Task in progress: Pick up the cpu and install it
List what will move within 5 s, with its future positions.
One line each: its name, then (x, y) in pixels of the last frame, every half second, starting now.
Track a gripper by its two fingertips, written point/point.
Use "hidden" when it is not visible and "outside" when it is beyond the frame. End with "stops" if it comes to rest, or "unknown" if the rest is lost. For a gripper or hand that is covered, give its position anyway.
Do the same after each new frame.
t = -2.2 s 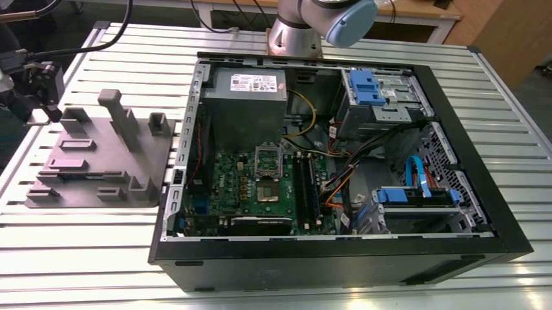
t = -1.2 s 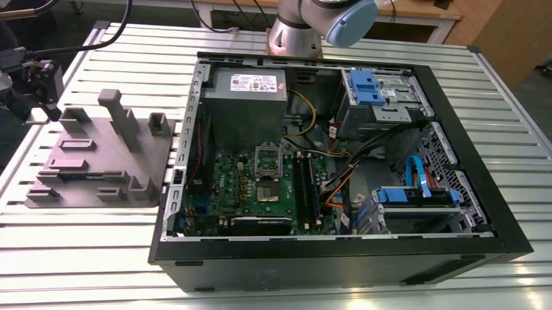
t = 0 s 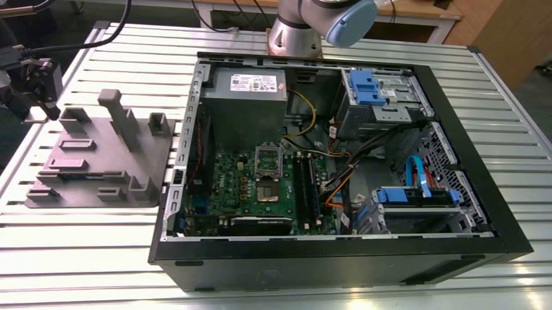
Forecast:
square silver CPU chip: (36, 115) (35, 113) (34, 112) (34, 111) (33, 110) (32, 109) (31, 108) (30, 107) (29, 106) stops
gripper: (57, 121)/(31, 121) (56, 121)/(31, 121) (55, 120)/(30, 120) (54, 118)/(28, 119) (53, 116)/(27, 117) (52, 115)/(25, 115) (51, 114)/(24, 114) (50, 114)/(24, 114) (50, 113)/(24, 114) (50, 113)/(24, 114) (48, 110)/(21, 111)

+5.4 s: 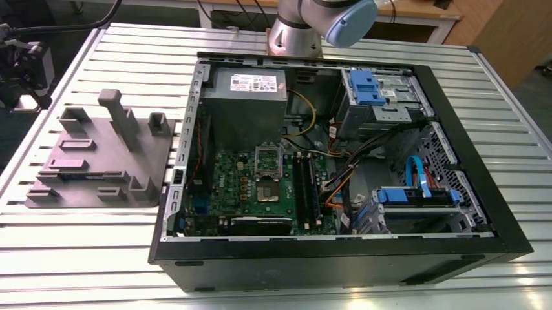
square silver CPU chip: (27, 103) (26, 102) (25, 101) (24, 100) (23, 99) (22, 98) (20, 96) (18, 94) (16, 91) (14, 89) (13, 87)
gripper: (48, 110)/(21, 111) (48, 110)/(21, 110) (46, 108)/(19, 108) (46, 108)/(18, 108) (45, 107)/(18, 107) (43, 105)/(16, 105) (42, 103)/(14, 103) (40, 101)/(12, 101) (38, 98)/(10, 98) (36, 96)/(8, 96) (35, 94)/(6, 94)

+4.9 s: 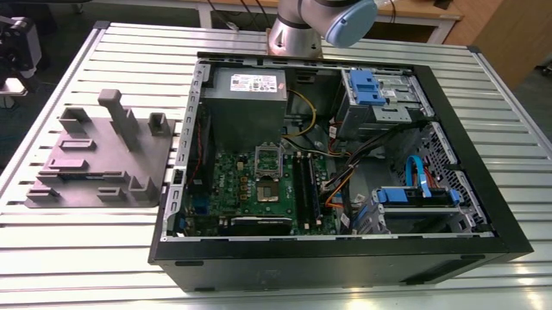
square silver CPU chip: (13, 87) (11, 85) (10, 83) (8, 81) (7, 79) stops
gripper: (35, 94)/(6, 95) (33, 92)/(4, 93) (32, 90)/(2, 90) (29, 88)/outside stops

